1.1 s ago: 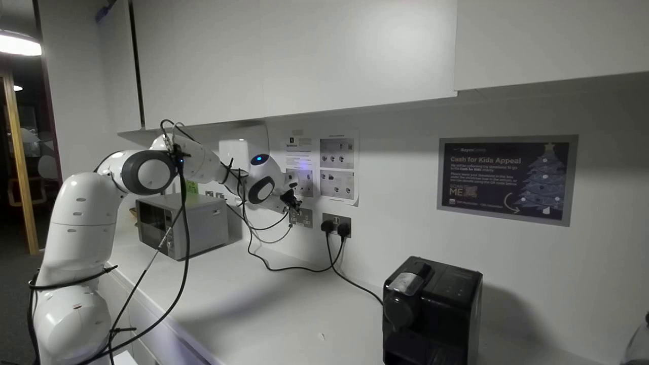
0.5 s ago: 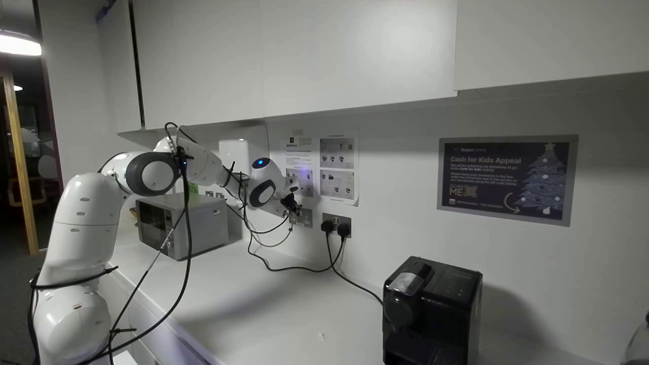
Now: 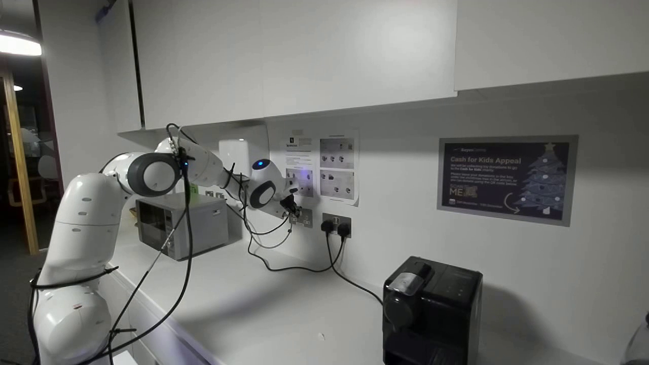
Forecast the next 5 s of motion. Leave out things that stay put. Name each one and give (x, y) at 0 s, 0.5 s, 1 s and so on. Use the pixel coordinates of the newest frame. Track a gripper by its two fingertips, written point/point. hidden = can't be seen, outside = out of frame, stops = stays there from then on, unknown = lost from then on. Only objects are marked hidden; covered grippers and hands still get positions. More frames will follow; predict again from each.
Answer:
gripper: (298, 217)/(298, 217) (297, 217)/(297, 217) (299, 215)/(299, 214) (300, 213)/(299, 213) (299, 214)/(299, 214) (299, 214)/(299, 214) (299, 214)/(299, 214) (300, 212)/(299, 212) (299, 212)/(299, 212) (294, 218)/(294, 218) (284, 225)/(284, 225)

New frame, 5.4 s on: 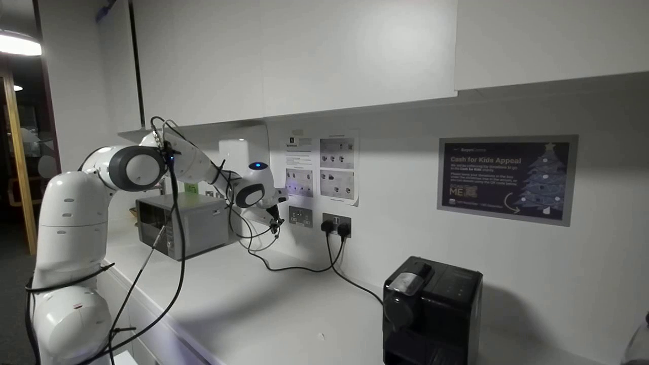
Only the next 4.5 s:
gripper: (275, 233)/(275, 232) (267, 233)/(266, 233) (259, 230)/(259, 230) (252, 221)/(252, 221) (241, 212)/(241, 212) (235, 209)/(235, 209) (229, 217)/(229, 217) (214, 227)/(214, 227) (217, 235)/(216, 235) (222, 240)/(217, 237)

